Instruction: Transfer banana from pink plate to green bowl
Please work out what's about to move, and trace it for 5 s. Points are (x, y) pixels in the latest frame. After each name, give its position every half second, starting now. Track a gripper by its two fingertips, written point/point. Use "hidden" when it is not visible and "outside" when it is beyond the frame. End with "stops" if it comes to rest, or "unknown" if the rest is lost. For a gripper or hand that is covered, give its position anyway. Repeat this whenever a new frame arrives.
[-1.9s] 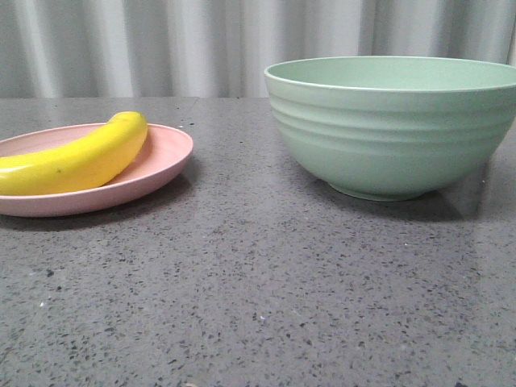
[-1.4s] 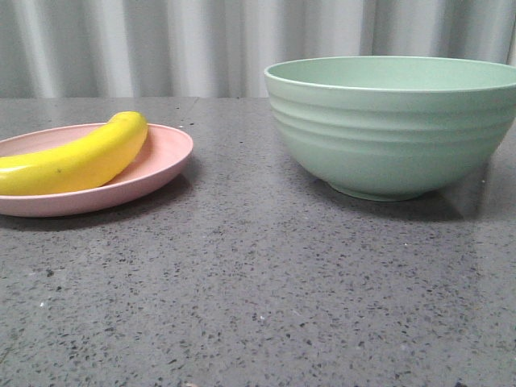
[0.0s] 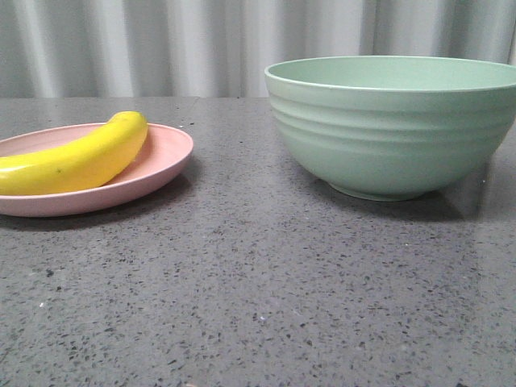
yellow banana: (68, 162) (68, 162) (68, 162) (68, 162) (68, 162) (68, 162) (68, 162) (68, 162) (60, 162) (88, 94) (149, 51)
left black gripper: outside outside outside outside outside outside outside (73, 162)/(49, 147) (68, 193)/(49, 170) (111, 128)/(95, 114) (174, 92)/(155, 82)

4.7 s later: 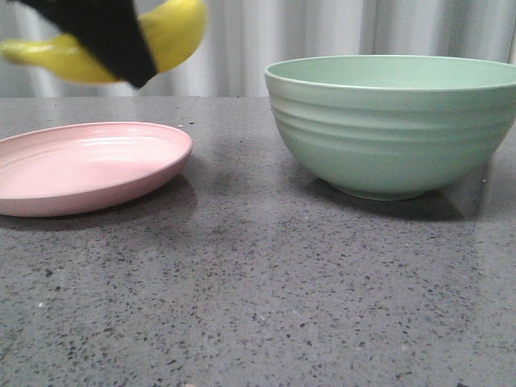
yellow banana: (113, 48) (173, 53) (172, 53) (181, 44) (239, 25) (303, 59) (368, 93) (385, 104) (389, 106) (391, 108) (393, 109)
left black gripper: (143, 84)/(127, 76) (195, 97)/(173, 85) (195, 96)/(173, 85) (196, 94)/(174, 84) outside outside outside outside outside outside outside
right black gripper: outside outside (292, 41)/(405, 3) (276, 46)/(395, 16) outside outside (387, 15)/(435, 25) outside outside outside outside

